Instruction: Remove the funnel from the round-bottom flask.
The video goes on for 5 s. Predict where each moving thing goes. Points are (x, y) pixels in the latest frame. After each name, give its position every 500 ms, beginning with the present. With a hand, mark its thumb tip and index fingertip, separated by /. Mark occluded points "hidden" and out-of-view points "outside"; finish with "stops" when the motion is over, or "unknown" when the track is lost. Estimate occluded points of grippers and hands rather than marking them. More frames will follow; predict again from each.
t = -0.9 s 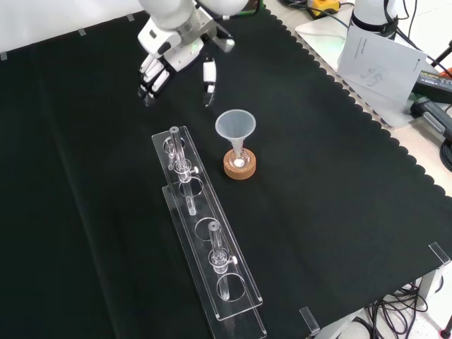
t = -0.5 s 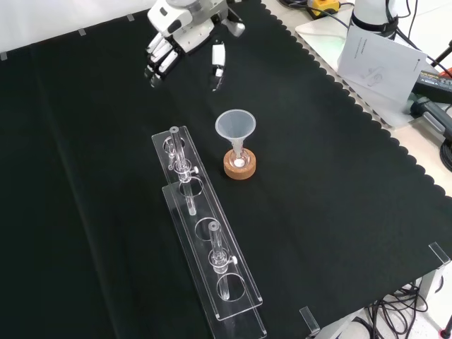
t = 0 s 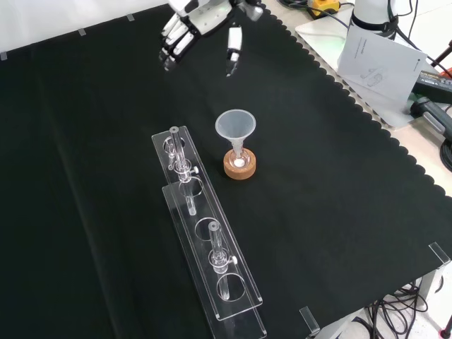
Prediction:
white five-fingered robot hand: (229, 75)/(168, 69) (262, 72)/(199, 70) (278, 83)/(212, 83) (280, 102)/(214, 107) (277, 106)/(213, 111) (280, 118)/(218, 126) (276, 124)/(214, 131) (273, 128)/(212, 136) (273, 132)/(211, 141) (270, 134)/(210, 143) (265, 133)/(211, 143)

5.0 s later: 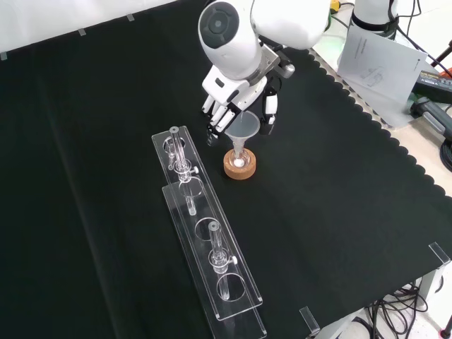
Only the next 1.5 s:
translucent plastic funnel: (239, 130) (240, 124) (243, 113) (245, 101)
white five-fingered robot hand: (265, 133)/(211, 143) (265, 129)/(215, 135) (264, 122)/(219, 126) (264, 114)/(220, 115)

